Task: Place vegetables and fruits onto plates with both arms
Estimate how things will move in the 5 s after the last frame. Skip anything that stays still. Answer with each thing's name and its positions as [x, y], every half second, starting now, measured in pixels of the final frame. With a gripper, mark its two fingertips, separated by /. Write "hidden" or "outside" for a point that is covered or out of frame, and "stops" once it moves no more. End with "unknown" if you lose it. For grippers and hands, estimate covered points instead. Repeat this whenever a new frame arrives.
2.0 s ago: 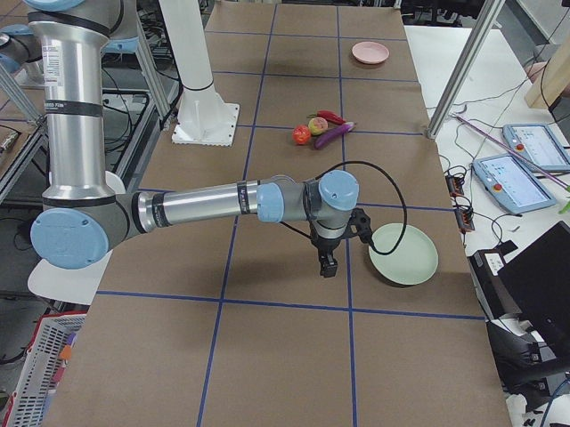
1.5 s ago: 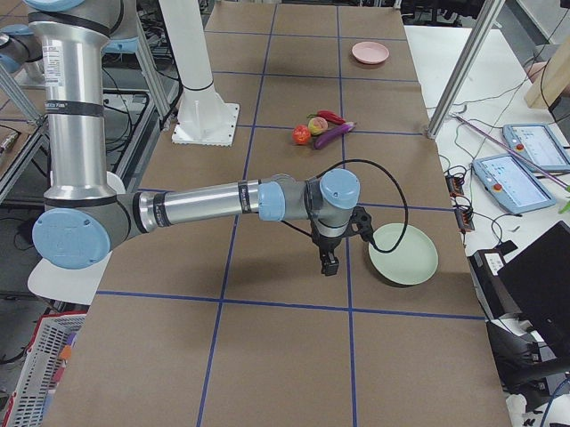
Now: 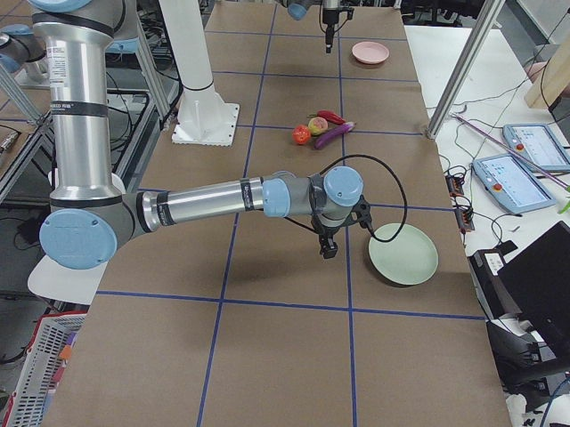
red chili pepper: [330, 117] [330, 117] [330, 117] [330, 117] [330, 117] [330, 117] [331, 118] [350, 98] [364, 70] [371, 51] [371, 46]
robot's left gripper: [329, 49]/[327, 54] [328, 73]/[324, 80] [330, 84]/[325, 92] [330, 99]/[323, 107] [327, 111]/[321, 119] [328, 114]/[321, 122] [327, 117]/[324, 121] [345, 98]/[343, 101] [357, 70]/[357, 74] [364, 50]/[365, 54] [364, 45]/[366, 50]
robot's right gripper: [315, 224]/[323, 252] [313, 223]/[322, 251] [313, 223]/[321, 250] [313, 222]/[321, 250] [312, 223]/[320, 250] [312, 223]/[320, 250] [311, 223]/[320, 250] [318, 212]/[327, 239] [327, 176]/[332, 201] [321, 140]/[322, 162] [308, 122]/[307, 141]

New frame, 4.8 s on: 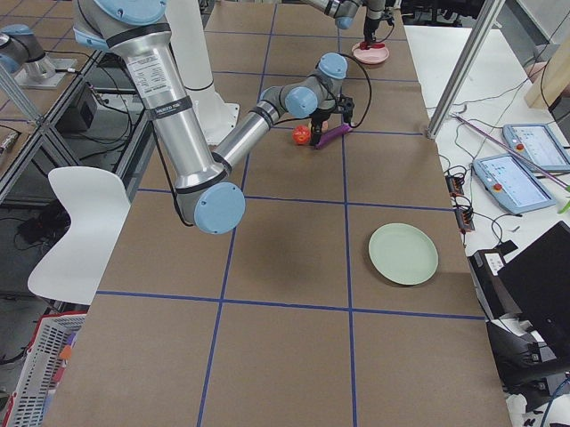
red pomegranate: [301, 134] [301, 134] [301, 134] [301, 134] [302, 133] [303, 131] [305, 130] [331, 150] [369, 181] [392, 212] [394, 241]
robot's left gripper: [364, 46]/[366, 50] [367, 38]/[371, 47] [368, 36]/[373, 46] [369, 36]/[373, 46] [368, 36]/[373, 46] [368, 36]/[373, 46] [372, 37]/[377, 46] [365, 57]/[374, 65] [349, 88]/[362, 95] [341, 105]/[354, 113] [341, 111]/[354, 119]
robot's right gripper: [313, 126]/[312, 145] [301, 120]/[298, 138] [296, 123]/[292, 140] [300, 124]/[295, 141] [302, 124]/[298, 140] [304, 126]/[300, 142] [304, 127]/[300, 141] [324, 125]/[319, 141] [369, 160]/[362, 177] [400, 216]/[392, 232] [404, 249]/[394, 264]

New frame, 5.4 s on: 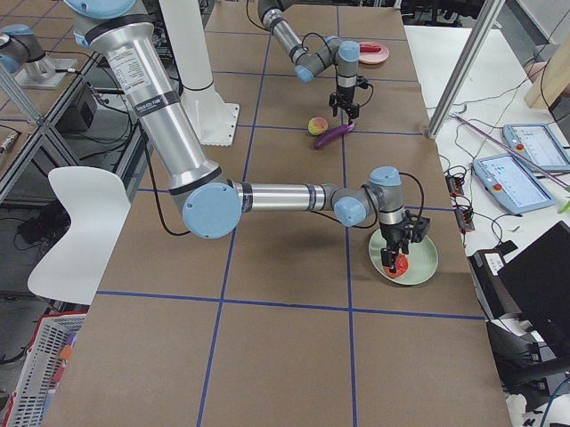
purple eggplant: [333, 134] [337, 134] [340, 134] [347, 125] [360, 100] [372, 75] [374, 56] [373, 40] [378, 48] [380, 54] [380, 54]
robot's left gripper: [336, 117]/[350, 125] [334, 128]/[348, 136] [338, 132]/[348, 137] [353, 124]/[359, 126] [365, 109]/[371, 111] [380, 73]/[385, 75] [385, 42]/[388, 44] [382, 34]/[385, 37] [381, 40]/[384, 45] [379, 38]/[386, 48] [384, 37]/[392, 46]
robot's right gripper: [405, 254]/[394, 271] [405, 253]/[394, 270] [404, 242]/[394, 260] [401, 222]/[392, 241] [396, 204]/[388, 224] [370, 162]/[360, 180] [341, 129]/[330, 146] [328, 122]/[317, 139] [326, 124]/[315, 141] [325, 123]/[315, 140] [315, 120]/[303, 136]

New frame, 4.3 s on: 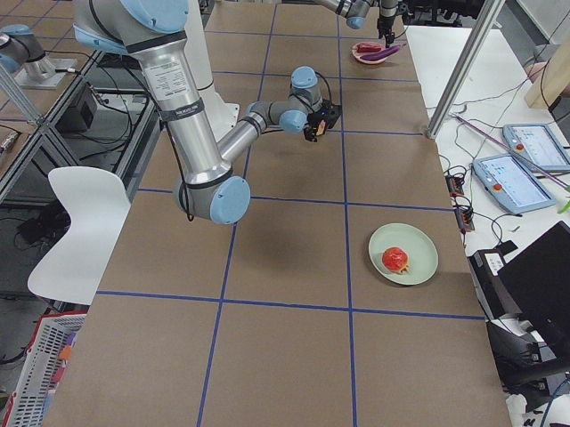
yellow-pink peach: [318, 126] [318, 126] [318, 126] [318, 126] [318, 126] [318, 124] [320, 124] [353, 154] [386, 184] [402, 214] [412, 236]
robot's right gripper: [326, 123]/[315, 141] [321, 122]/[310, 139] [313, 117]/[299, 132] [319, 117]/[304, 130] [322, 121]/[307, 133] [323, 121]/[308, 132] [324, 119]/[312, 128] [348, 131]/[336, 142] [387, 174]/[376, 186] [410, 215]/[400, 227] [416, 226]/[404, 239]

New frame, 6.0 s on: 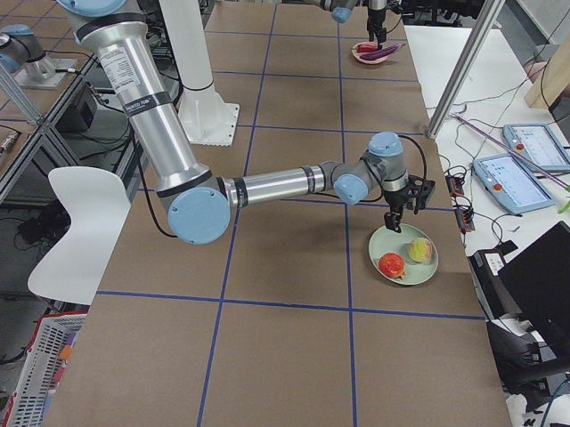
robot's left gripper: [370, 43]/[377, 50] [361, 34]/[365, 42] [350, 21]/[350, 30] [334, 15]/[331, 23] [324, 12]/[322, 20] [318, 7]/[316, 15] [312, 5]/[310, 13] [307, 4]/[306, 11] [303, 2]/[301, 10] [298, 1]/[296, 8] [294, 0]/[293, 8]
robot's right gripper: [409, 211]/[398, 232] [387, 223]/[383, 249] [364, 249]/[371, 279] [339, 266]/[350, 298] [328, 277]/[339, 309] [326, 277]/[337, 310] [313, 263]/[322, 295] [297, 258]/[305, 290] [283, 256]/[290, 287] [271, 255]/[277, 286] [260, 252]/[265, 284]

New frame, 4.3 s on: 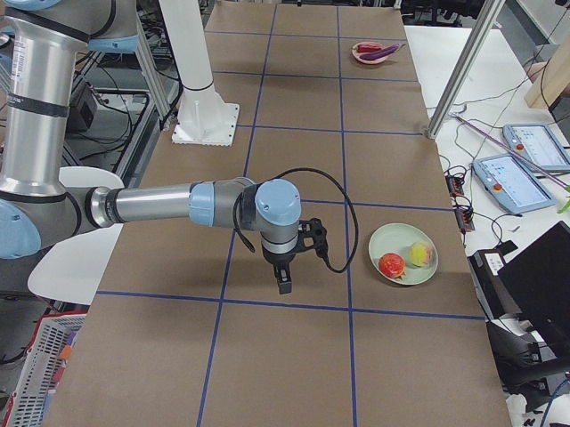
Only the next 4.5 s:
robot's left gripper: [300, 1]/[298, 9] [296, 0]/[294, 8] outside/[290, 6] outside/[288, 5] outside/[287, 4] outside/[292, 6] outside/[301, 7] stops
robot's right gripper: [277, 256]/[283, 287] [265, 253]/[270, 284] [254, 251]/[258, 282] [248, 250]/[252, 281] [244, 249]/[248, 280] [258, 250]/[263, 281] [282, 255]/[289, 285] [290, 256]/[297, 287] stops

